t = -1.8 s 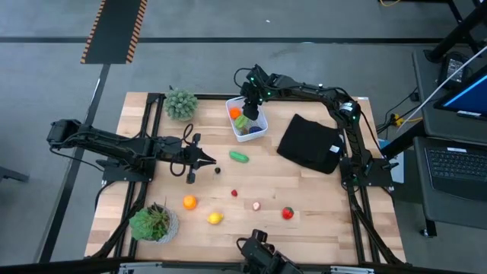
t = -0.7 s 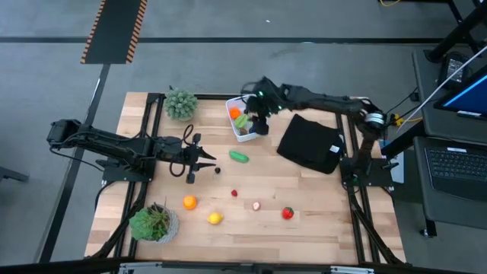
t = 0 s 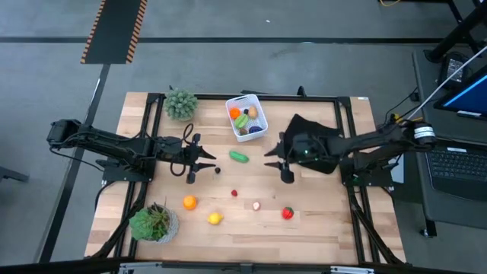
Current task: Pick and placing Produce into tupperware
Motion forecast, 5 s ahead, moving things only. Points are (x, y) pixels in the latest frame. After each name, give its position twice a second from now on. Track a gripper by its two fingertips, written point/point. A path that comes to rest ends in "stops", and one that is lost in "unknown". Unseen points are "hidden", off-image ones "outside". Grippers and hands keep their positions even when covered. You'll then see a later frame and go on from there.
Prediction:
dark blackberry: (218, 170) (218, 170) (218, 170) (218, 170) (218, 170) (218, 170) (218, 170) (218, 170) (218, 170) (218, 167) (223, 162)
robot's left gripper: (217, 159)/(216, 165) (217, 160)/(216, 165) (214, 171)/(214, 174) (214, 179)/(214, 182) (215, 180)/(217, 185) (215, 180)/(217, 185) (213, 172)/(215, 176) (214, 171)/(217, 176) (215, 173)/(215, 173) (215, 172)/(215, 172) (220, 163)/(220, 163)

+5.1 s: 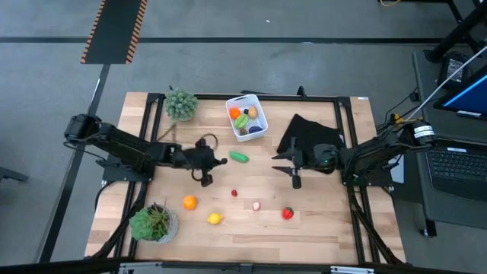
dark blackberry: (224, 161) (226, 149) (228, 135) (236, 121) (243, 113) (241, 113) hidden hidden hidden hidden (253, 123)
robot's left gripper: (222, 163)/(222, 163) (226, 155)/(226, 155) (229, 136)/(229, 136) (237, 125)/(237, 125) (243, 117)/(243, 117) (241, 114)/(241, 114) (247, 118)/(247, 118) (242, 120)/(242, 120) (242, 120)/(242, 121) (240, 120)/(241, 122) (244, 123)/(245, 127)

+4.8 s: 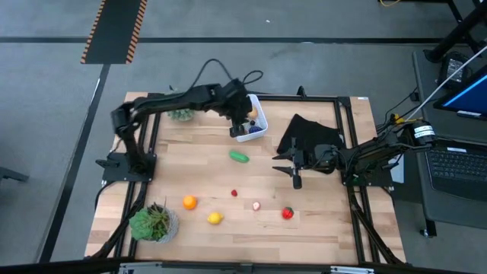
robot's left gripper: (247, 118)/(248, 122) (231, 147)/(230, 152) (217, 170)/(215, 176) (215, 176)/(214, 180) (212, 183)/(212, 186) (212, 184)/(212, 185) (213, 182)/(213, 182) (213, 179)/(213, 182) stops
robot's right gripper: (272, 167)/(272, 160) (275, 173)/(274, 165) (279, 184)/(277, 176) (278, 203)/(276, 195) (278, 221)/(274, 213) (283, 224)/(276, 209) (291, 229)/(279, 214) (290, 230)/(280, 213) (291, 226)/(281, 210) (293, 219)/(282, 206) (292, 217)/(280, 205)

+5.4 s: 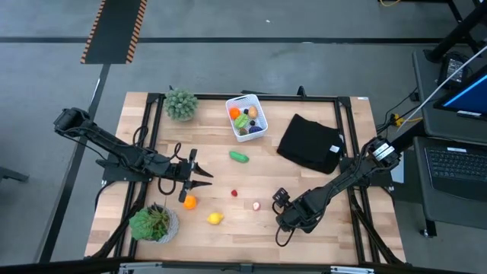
red tomato: hidden hidden hidden hidden (267, 184) (268, 176) (267, 152) (261, 132) (253, 118) (251, 107) (254, 108)
robot's left gripper: (214, 178)/(212, 184) (213, 179)/(212, 183) (213, 179)/(213, 182) (213, 180)/(213, 181) (213, 181)/(213, 181) (213, 179)/(212, 181) (214, 163)/(214, 167) (219, 150)/(219, 155) stops
robot's right gripper: (291, 217)/(281, 206) (289, 218)/(280, 209) (287, 217)/(281, 210) (282, 215)/(279, 207) (266, 203)/(265, 194) (263, 183)/(263, 174) (262, 157)/(264, 148) (260, 136)/(263, 128) (245, 118)/(249, 111) (247, 112)/(252, 105) (254, 110)/(258, 104)

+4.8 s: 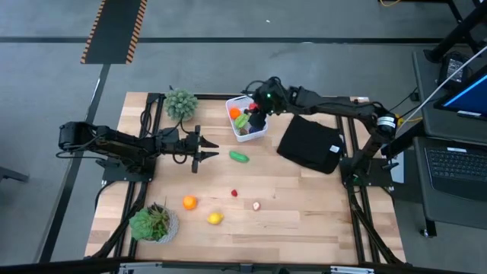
red tomato: (254, 107) (254, 108) (252, 114) (251, 118) stops
robot's left gripper: (220, 147)/(219, 153) (220, 148)/(219, 154) (219, 148)/(219, 154) (219, 148)/(219, 154) (219, 148)/(219, 154) (219, 148)/(219, 154) (219, 155)/(217, 161) (220, 161)/(219, 167) (219, 174)/(218, 180) (205, 194)/(204, 201) (191, 196)/(191, 202)
robot's right gripper: (251, 111)/(255, 105) (251, 112)/(254, 106) (250, 121)/(250, 114) (250, 126)/(250, 119) (249, 127)/(250, 118) (245, 123)/(245, 114) (257, 147)/(254, 137) (264, 161)/(263, 150) (264, 164)/(263, 153) stops

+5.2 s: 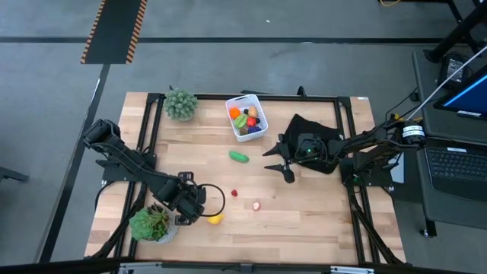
robot's left gripper: (193, 197)/(192, 203) (193, 196)/(193, 205) (193, 193)/(194, 209) (194, 194)/(197, 209) (193, 195)/(197, 209) (191, 194)/(194, 209) (189, 195)/(192, 209) (186, 194)/(190, 208) (188, 197)/(192, 208) (190, 196)/(193, 207) (197, 180)/(200, 193)

